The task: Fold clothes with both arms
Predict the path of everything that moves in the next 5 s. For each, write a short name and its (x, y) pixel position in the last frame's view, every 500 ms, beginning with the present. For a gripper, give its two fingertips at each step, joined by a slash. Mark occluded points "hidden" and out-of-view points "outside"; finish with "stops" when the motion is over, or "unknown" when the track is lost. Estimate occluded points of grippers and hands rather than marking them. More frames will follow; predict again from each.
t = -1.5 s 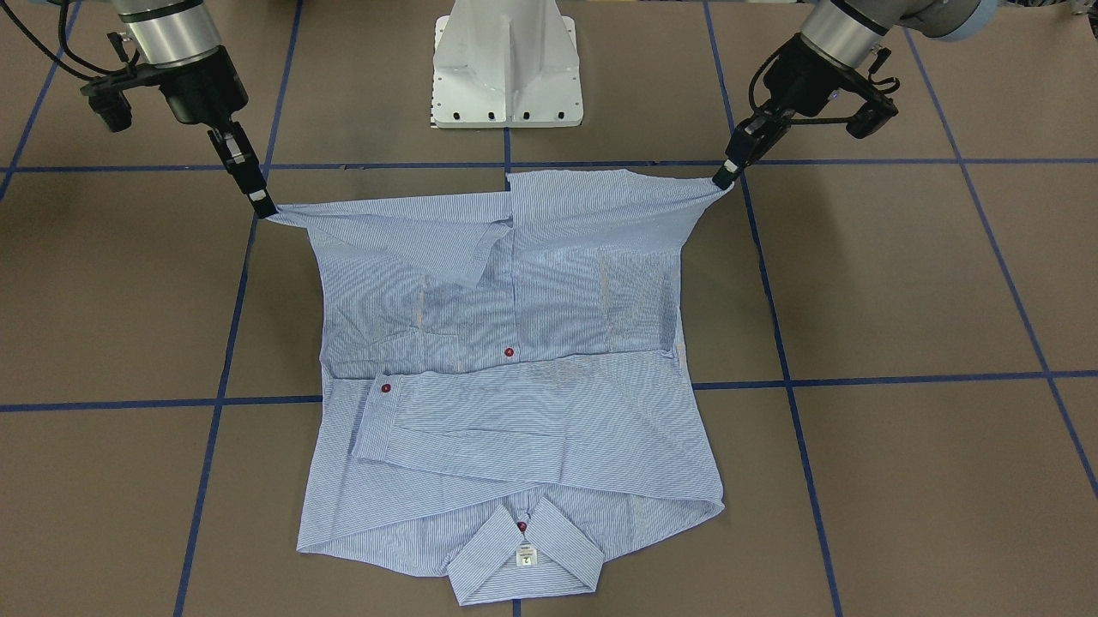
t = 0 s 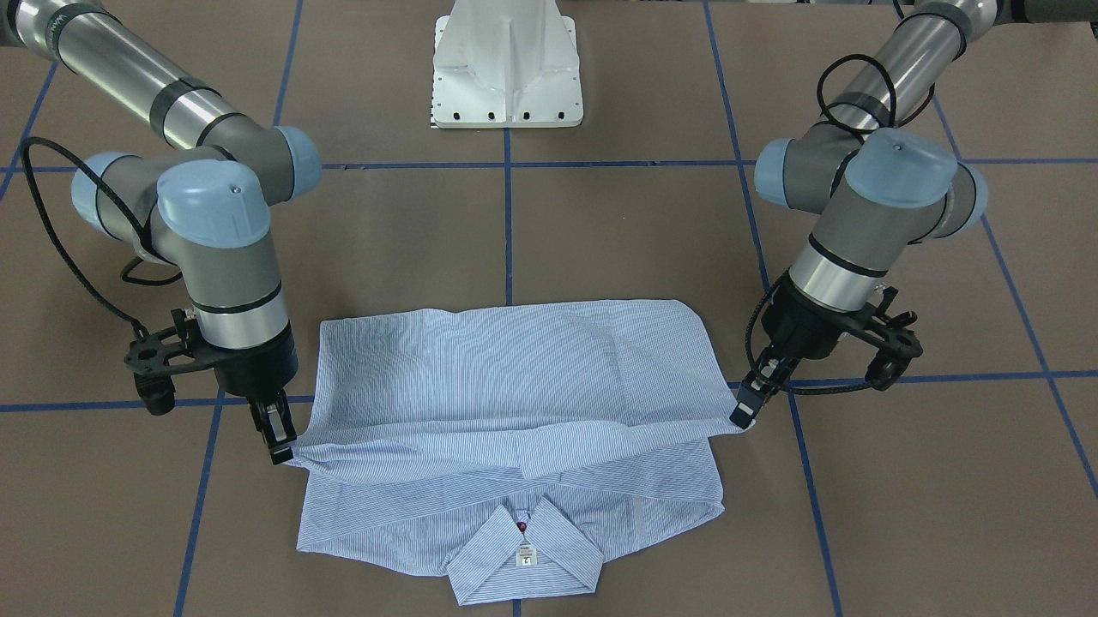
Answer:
robot's left gripper: (740, 421)/(740, 422) (737, 473)/(737, 474) (733, 495)/(732, 496) (735, 498)/(732, 502) (742, 493)/(729, 509) (739, 488)/(726, 502) (742, 483)/(729, 497) stops
robot's right gripper: (282, 457)/(282, 457) (289, 491)/(289, 490) (284, 511)/(283, 510) (283, 513)/(282, 512) (291, 530)/(281, 509) (306, 494)/(293, 467) (330, 377)/(313, 353) (341, 343)/(324, 321) (341, 338)/(323, 317) (335, 333)/(330, 327) (329, 318)/(329, 317)

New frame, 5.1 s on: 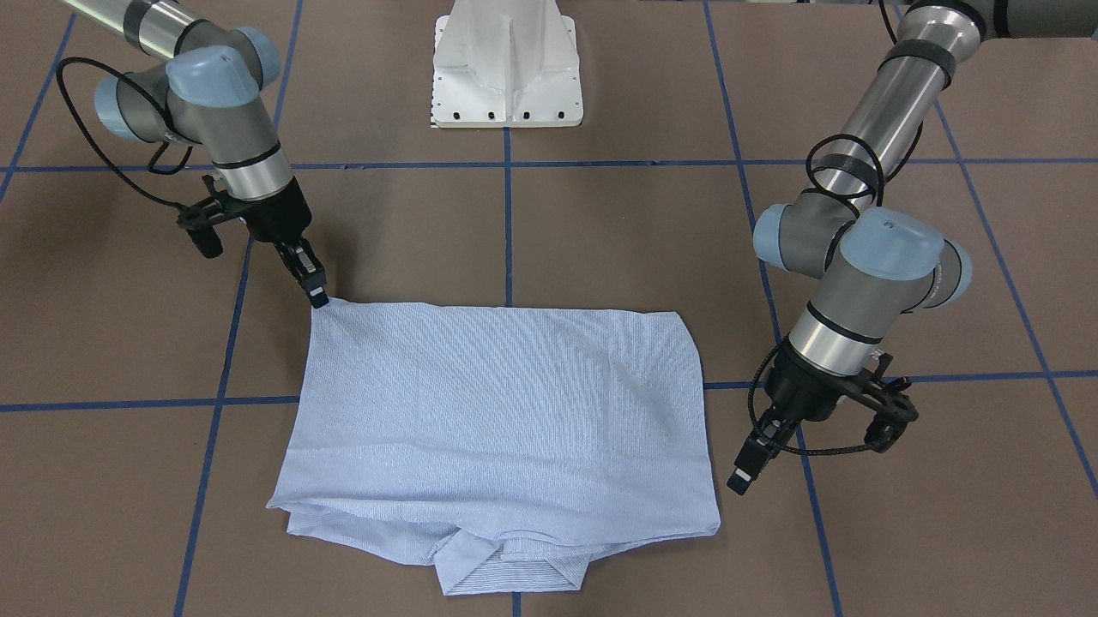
light blue striped shirt: (501, 435) (471, 373) (440, 311) (425, 281) (425, 281) (425, 281) (425, 281) (444, 294) (473, 313) (490, 332) (500, 350)
robot's left gripper: (747, 476)/(735, 489) (726, 429)/(713, 438) (668, 340)/(652, 344) (640, 293)/(617, 299) (629, 283)/(606, 292) (625, 278)/(603, 286) (622, 278)/(602, 287) (611, 284)/(611, 284) (642, 344)/(641, 344) (651, 474)/(650, 474) (653, 502)/(636, 509)
robot's right gripper: (322, 306)/(322, 305) (328, 188)/(327, 187) (374, 90)/(361, 86) (387, 84)/(352, 74) (376, 120)/(341, 107) (375, 125)/(341, 113) (374, 127)/(340, 114) (374, 127)/(340, 114) (375, 130)/(341, 117) (382, 135)/(348, 122) (399, 158)/(365, 145)

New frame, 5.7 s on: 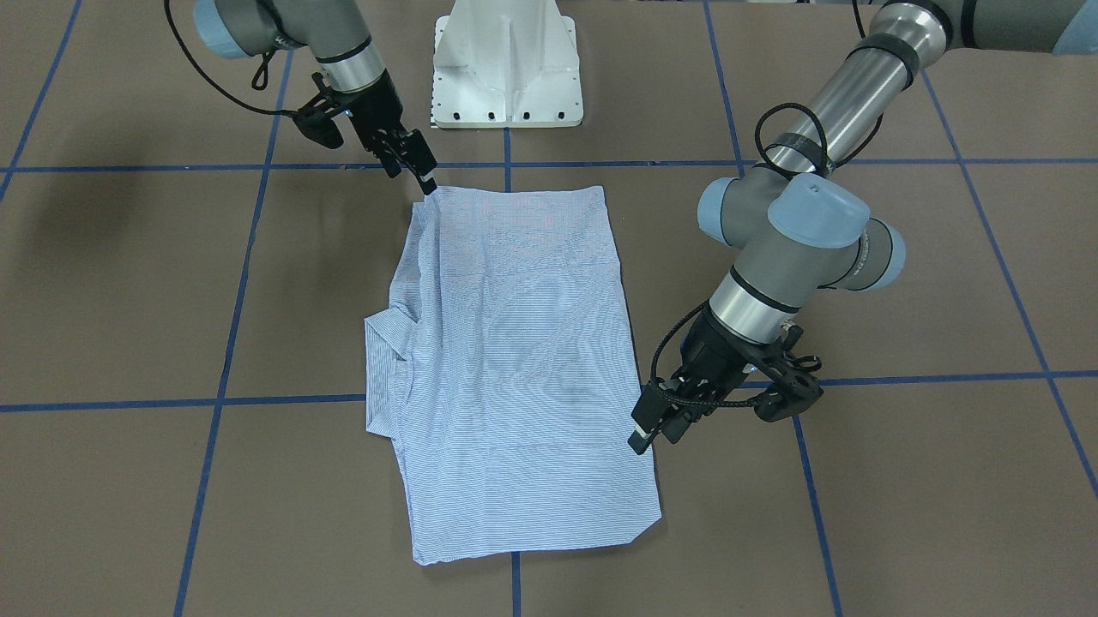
robot's left gripper: (667, 440)/(635, 449) (668, 437)/(637, 446) (670, 437)/(638, 446) (674, 436)/(643, 445) (676, 436)/(644, 445) (673, 424)/(642, 433) (648, 298)/(626, 301) (616, 206)/(598, 209) (607, 190)/(588, 193) stops
robot's right gripper: (431, 194)/(399, 178) (451, 207)/(418, 190) (445, 222)/(417, 206) (447, 224)/(421, 209) (436, 215)/(432, 213) (433, 212)/(431, 212) stops

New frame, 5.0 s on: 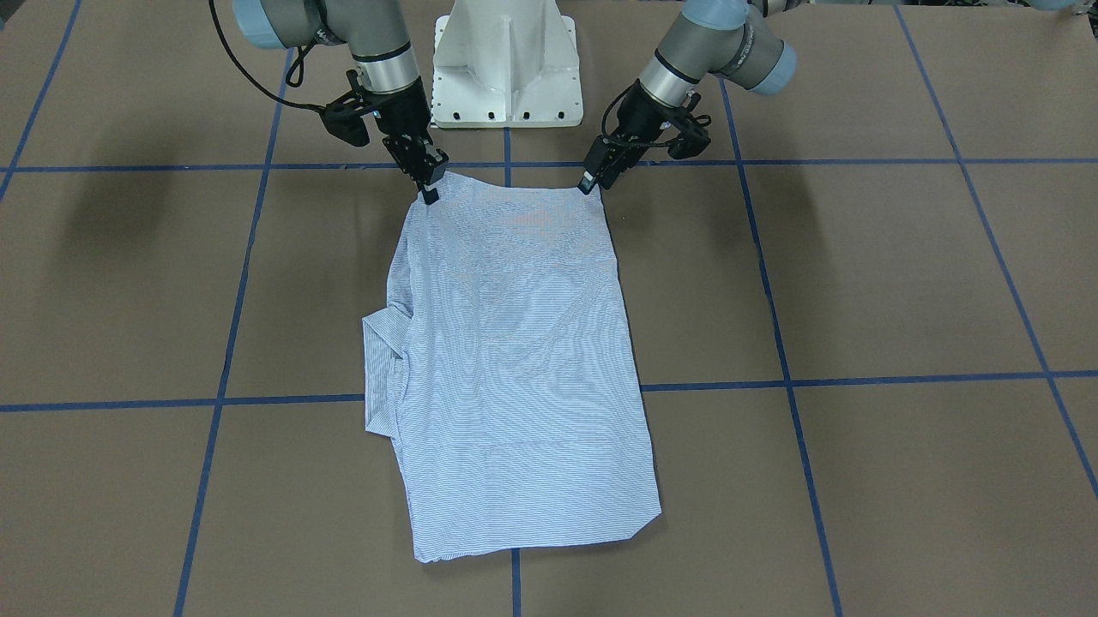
light blue striped shirt: (513, 372) (513, 372) (513, 371) (513, 370) (512, 352) (510, 326) (509, 344) (508, 379) (515, 406) (525, 432) (534, 457)
robot's left gripper: (601, 188)/(581, 193) (598, 187)/(580, 191) (593, 189)/(582, 192) (586, 188)/(585, 188) (580, 165)/(580, 165) (579, 111)/(579, 110) (582, 202)/(582, 202) (617, 291)/(616, 291) (638, 367)/(637, 367) (652, 410)/(652, 410) (653, 437)/(653, 437)
robot's right gripper: (433, 204)/(432, 203) (433, 204)/(431, 203) (432, 204)/(431, 203) (432, 204)/(430, 203) (421, 193)/(420, 192) (413, 165)/(412, 164) (421, 236)/(420, 235) (423, 333)/(422, 331) (437, 410)/(436, 408) (438, 460)/(437, 458) (449, 494)/(448, 492)

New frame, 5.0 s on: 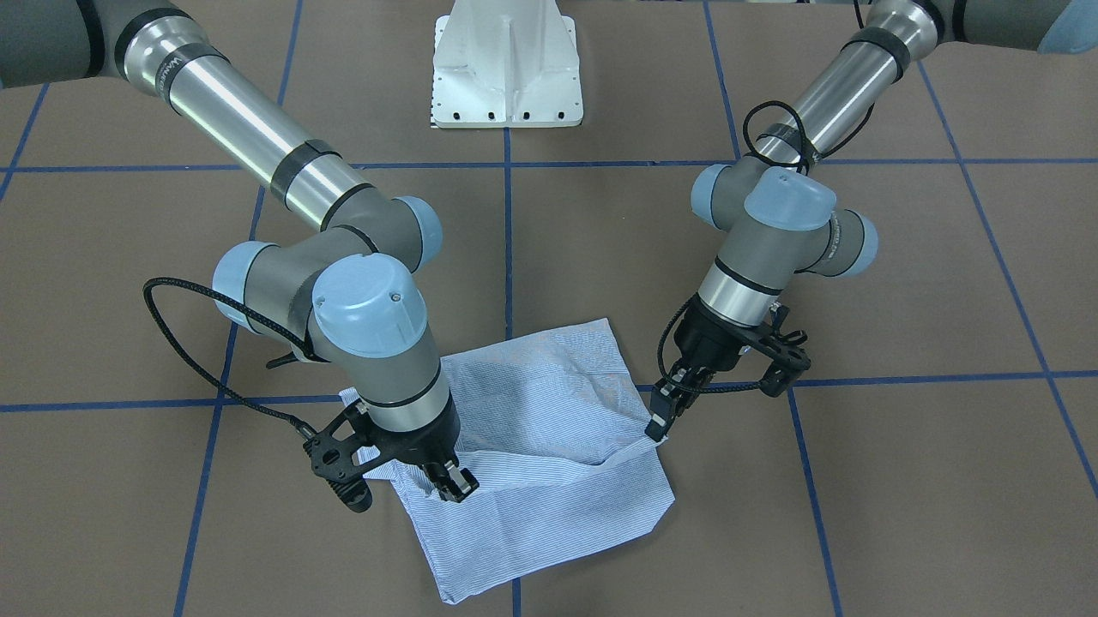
light blue striped shirt: (534, 456) (538, 475) (542, 494) (544, 509) stops
robot's left gripper: (653, 436)/(652, 436) (666, 455)/(666, 455) (688, 476)/(688, 476) (688, 489)/(686, 491) (708, 490)/(688, 509) (732, 468)/(705, 480) (855, 422)/(818, 416) (1085, 382)/(1034, 365) outside outside outside
robot's right gripper: (449, 493)/(447, 491) (455, 529)/(453, 527) (448, 549)/(446, 546) (451, 564)/(446, 559) (493, 597)/(450, 543) (464, 588)/(412, 531) (267, 556)/(205, 516) (5, 493)/outside outside outside outside

